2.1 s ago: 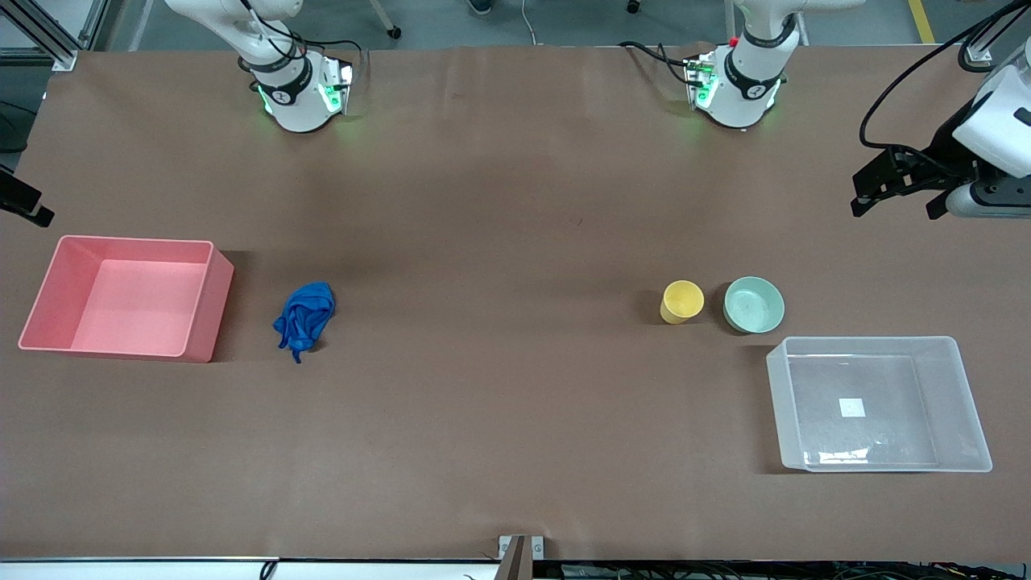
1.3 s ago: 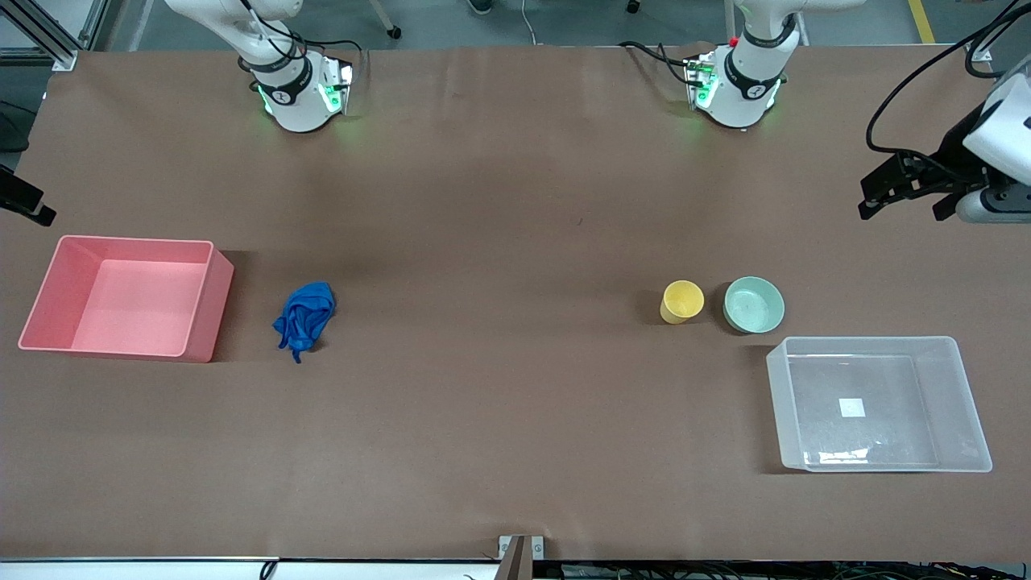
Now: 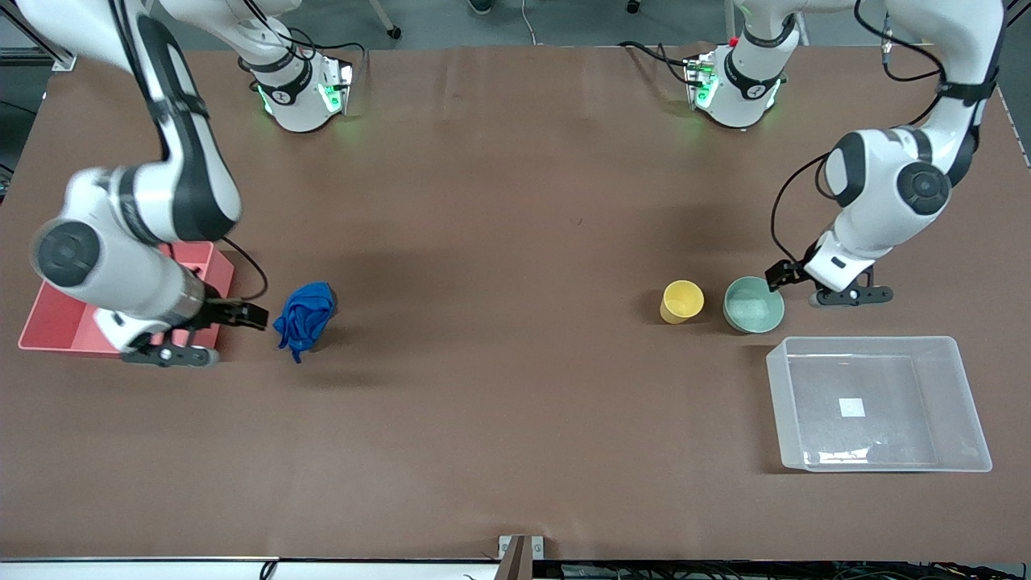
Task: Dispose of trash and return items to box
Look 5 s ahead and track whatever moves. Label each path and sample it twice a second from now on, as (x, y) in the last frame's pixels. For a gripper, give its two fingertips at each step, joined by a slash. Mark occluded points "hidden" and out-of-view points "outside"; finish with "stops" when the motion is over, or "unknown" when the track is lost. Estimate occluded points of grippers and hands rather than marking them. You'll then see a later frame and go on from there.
crumpled blue cloth: (306, 317) (306, 317) (302, 320) (298, 322) (215, 309) (116, 299) (165, 303) stops
pale green bowl: (754, 304) (754, 304) (765, 290) (777, 276) (823, 308) (859, 389) (839, 406) stops
robot's left gripper: (773, 288)/(815, 286) (759, 302)/(797, 300) (767, 307)/(781, 306) (796, 279)/(797, 279) (859, 309)/(860, 309) (894, 395)/(895, 395) (871, 407)/(873, 407) (871, 411)/(900, 413) (876, 361)/(935, 367) (769, 275)/(821, 284) (700, 287)/(744, 298)
robot's right gripper: (210, 322)/(260, 324) (255, 335)/(299, 335) (273, 326)/(312, 325) (286, 329)/(295, 328) (180, 316)/(188, 317) (97, 309)/(105, 309) (144, 308)/(157, 308) (81, 311)/(131, 311) (44, 260)/(107, 271) (5, 202)/(66, 215) (13, 206)/(75, 219)

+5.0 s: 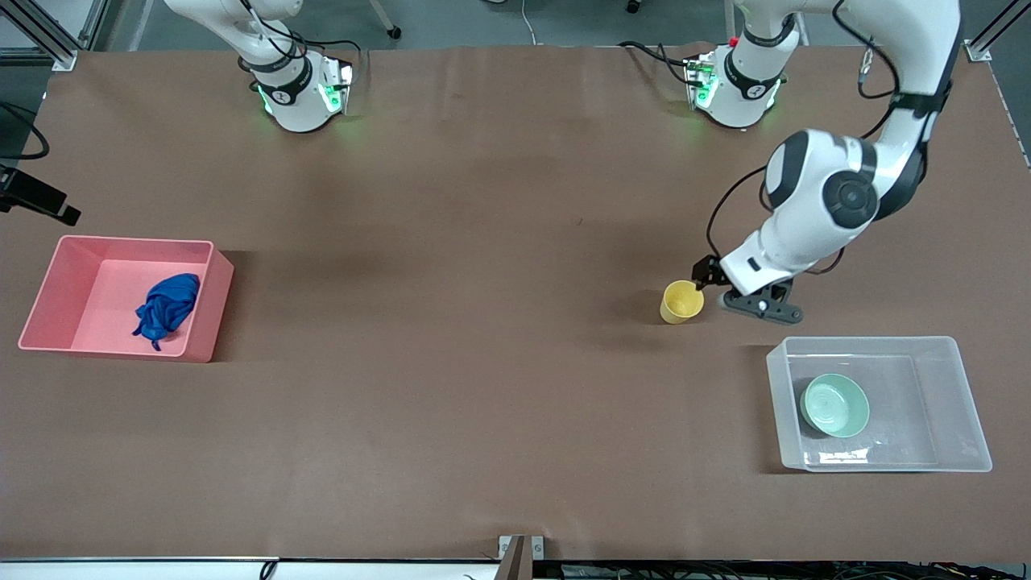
yellow cup: (681, 301) (681, 301) (678, 304) (694, 307) (794, 352) (833, 381) (839, 398) stops
robot's left gripper: (700, 286)/(744, 298) (683, 305)/(722, 316) (680, 311)/(698, 316) (701, 311)/(703, 311) (809, 357)/(810, 357) (873, 405)/(874, 405) (858, 408)/(866, 409) (901, 412)/(952, 419) (934, 306)/(997, 317) (941, 222)/(1013, 232) (952, 203)/(1025, 206)
robot's right gripper: (13, 206)/(75, 219) (8, 193)/(73, 204) (5, 192)/(73, 203) (6, 193)/(73, 204) outside/(67, 203) outside/(58, 202) stops

